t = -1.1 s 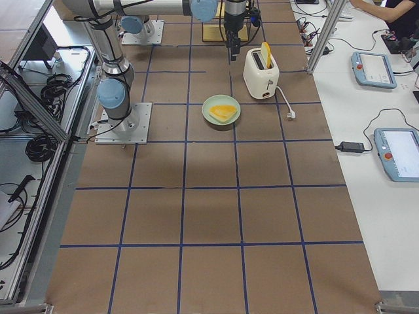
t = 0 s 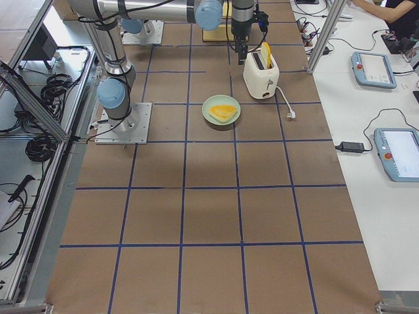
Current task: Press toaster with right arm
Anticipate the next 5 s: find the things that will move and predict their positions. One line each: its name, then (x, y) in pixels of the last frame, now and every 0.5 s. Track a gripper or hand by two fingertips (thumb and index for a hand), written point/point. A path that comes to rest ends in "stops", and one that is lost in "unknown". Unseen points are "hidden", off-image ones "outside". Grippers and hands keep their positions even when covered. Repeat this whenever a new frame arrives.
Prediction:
black robot gripper: (241, 65)/(241, 63) (255, 68)/(255, 67) (264, 71)/(263, 70) (268, 76)/(266, 75) (271, 80)/(270, 79) (271, 81)/(270, 81) (272, 83)/(270, 82) (271, 86)/(270, 85) stops

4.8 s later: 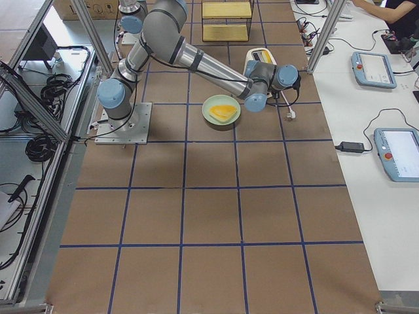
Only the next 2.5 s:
yellow bread slice: (266, 63) (266, 61) (266, 58) stops
black robot gripper: (271, 91)/(270, 90) (271, 84)/(270, 83) (270, 76)/(270, 75) (270, 69)/(270, 67) (248, 64)/(248, 62) (229, 60)/(229, 59)
person's hand: (351, 2)/(348, 1) (349, 2)/(346, 3) (348, 3)/(344, 5) stops

